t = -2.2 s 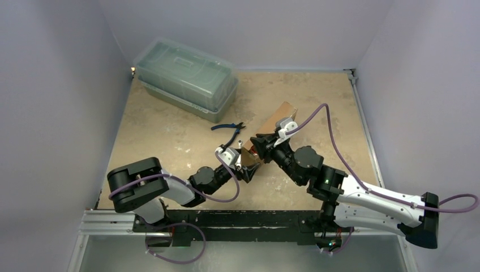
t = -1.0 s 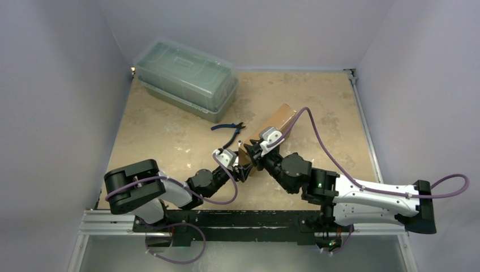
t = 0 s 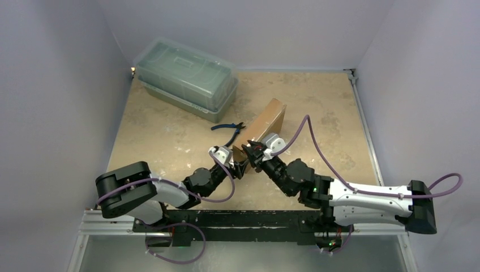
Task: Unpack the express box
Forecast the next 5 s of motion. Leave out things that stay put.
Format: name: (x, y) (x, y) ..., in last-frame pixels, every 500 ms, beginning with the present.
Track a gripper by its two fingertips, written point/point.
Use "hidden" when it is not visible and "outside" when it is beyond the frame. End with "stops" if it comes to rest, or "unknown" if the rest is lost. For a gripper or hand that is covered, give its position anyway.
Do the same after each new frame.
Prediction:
brown cardboard box: (259, 134) (258, 134) (260, 136) (261, 138) (262, 136) (261, 136) (257, 137) (252, 138) stops
red utility knife: (250, 151) (253, 152) (255, 155) (256, 154) (256, 145) (261, 140) (274, 140) (287, 140) (298, 140) stops
robot's left gripper: (238, 150)/(249, 158) (239, 153)/(250, 162) (237, 153)/(248, 161) (235, 153)/(246, 161) (238, 152)/(249, 160) (242, 151)/(252, 160) (232, 154)/(243, 162) (225, 156)/(243, 167) (230, 130)/(252, 139) (254, 112)/(277, 118) (254, 116)/(274, 125)
robot's right gripper: (243, 146)/(246, 143) (249, 151)/(253, 148) (249, 151)/(252, 148) (245, 153)/(248, 150) (246, 145)/(250, 142) (260, 129)/(265, 127) (286, 127)/(291, 126) (287, 129)/(292, 128) (299, 129)/(304, 128) stops

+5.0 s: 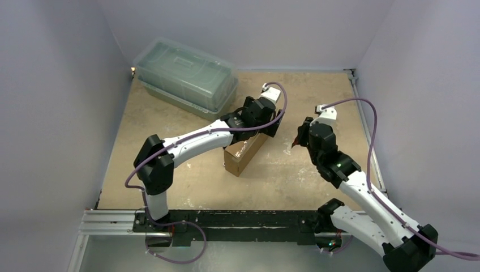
brown cardboard box: (251, 138) (242, 145) (232, 156) (226, 162) (227, 162) (227, 162) (227, 162) (228, 161) stops
red utility knife: (299, 139) (295, 136) (285, 134) (268, 134) (269, 135) (269, 137) (267, 138) (267, 140) (267, 142) (270, 146) (272, 145)
robot's left gripper: (254, 117)/(274, 125) (254, 123)/(264, 132) (241, 148)/(246, 161) (240, 152)/(244, 165) (240, 151)/(245, 164) (241, 151)/(245, 164) (241, 151)/(246, 164) (241, 149)/(246, 162) (240, 148)/(246, 160) stops
robot's right gripper: (300, 127)/(304, 128) (296, 125)/(300, 125) (286, 124)/(290, 123) (268, 122)/(272, 121) (269, 122)/(273, 121) (268, 124)/(272, 123) (265, 125)/(270, 124) (265, 127)/(269, 126) (264, 131)/(268, 130) (267, 136)/(272, 135) (268, 134)/(272, 133)

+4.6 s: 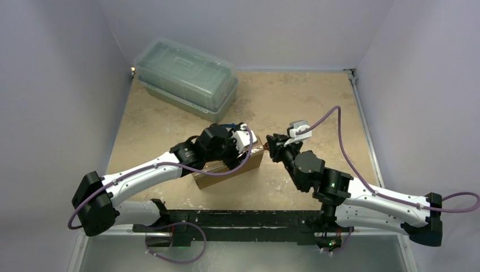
brown cardboard box: (228, 160) (230, 159) (230, 156) (244, 153) (261, 159) (272, 167) (271, 170) (271, 170) (272, 170) (274, 168) (272, 163)
red utility knife: (271, 147) (272, 145) (291, 132) (295, 140) (295, 143) (292, 146) hidden hidden hidden hidden hidden
robot's left gripper: (240, 146)/(246, 159) (243, 146)/(249, 158) (242, 143)/(249, 154) (248, 131)/(258, 135) (253, 143)/(261, 138) (261, 151)/(270, 144) (241, 140)/(256, 137) (240, 165)/(252, 165) (246, 165)/(255, 164) (252, 168)/(259, 166) (243, 159)/(251, 157)
robot's right gripper: (267, 136)/(272, 135) (269, 134)/(274, 133) (295, 119)/(299, 119) (296, 127)/(300, 127) (295, 129)/(299, 129) (291, 133)/(296, 133) (292, 130)/(296, 130) (298, 133)/(302, 134) (306, 128)/(311, 129) (295, 132)/(300, 133) (288, 112)/(292, 112)

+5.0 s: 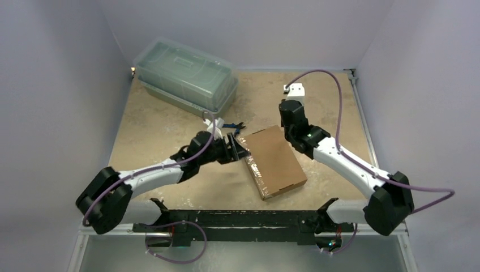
red utility knife: hidden (263, 137) (257, 142) (254, 143) (252, 143) (254, 142) (256, 140) (254, 140) (250, 143) (246, 144) (245, 145)
robot's left gripper: (241, 156)/(250, 154) (241, 119)/(243, 119) (255, 126)/(255, 126) (261, 136)/(261, 136) (258, 132)/(260, 132) (259, 126)/(262, 127) (257, 128)/(263, 129) (256, 133)/(259, 133) stops
robot's right gripper: (288, 112)/(292, 111) (261, 126)/(265, 124) (249, 125)/(253, 123) (249, 128)/(253, 126) (248, 130)/(252, 128) (250, 130)/(254, 129) (251, 129)/(255, 128) (251, 128)/(254, 127) (244, 129)/(247, 127) (237, 131)/(241, 129) (237, 131)/(240, 129)

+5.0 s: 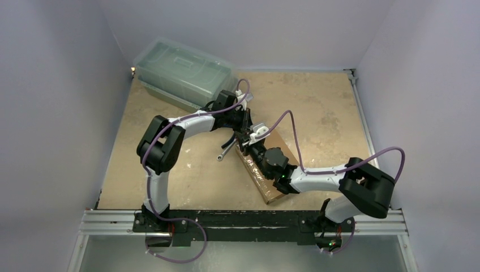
robot's left gripper: (258, 135)/(258, 135) (258, 135)/(258, 135) (258, 135)/(258, 135) (258, 135)/(258, 135) (258, 135)/(258, 135) (258, 135)/(258, 135) (258, 135)/(258, 135) (258, 135)/(258, 135) (258, 135)/(258, 135) (259, 135)/(259, 135) (240, 129)/(249, 128)
robot's right gripper: (237, 131)/(240, 129) (236, 132)/(239, 130) (234, 132)/(237, 130) (234, 132)/(237, 130) (234, 132)/(237, 130) (234, 132)/(238, 130) (233, 133)/(236, 131) (234, 134)/(238, 132) (235, 138)/(239, 136) (240, 143)/(243, 140) (239, 146)/(242, 144)

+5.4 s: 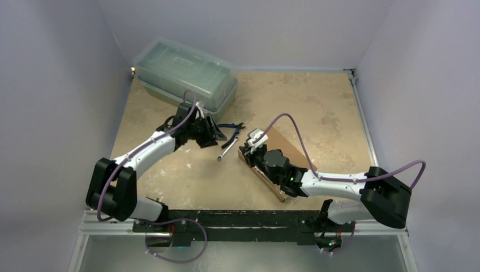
robot's left gripper: (220, 143)/(226, 139) (236, 151)/(240, 147) (240, 155)/(244, 150) (244, 148)/(246, 146) (246, 139)/(249, 137) (237, 150)/(245, 144) (246, 151)/(252, 146) (248, 143)/(255, 139) (249, 142)/(256, 138) (244, 143)/(253, 139) (251, 155)/(259, 150)
robot's right gripper: (240, 146)/(243, 144) (242, 147)/(245, 144) (242, 147)/(245, 144) (246, 146)/(249, 144) (252, 148)/(255, 146) (249, 145)/(252, 144) (248, 145)/(252, 144) (250, 147)/(254, 145) (254, 150)/(258, 149) stops

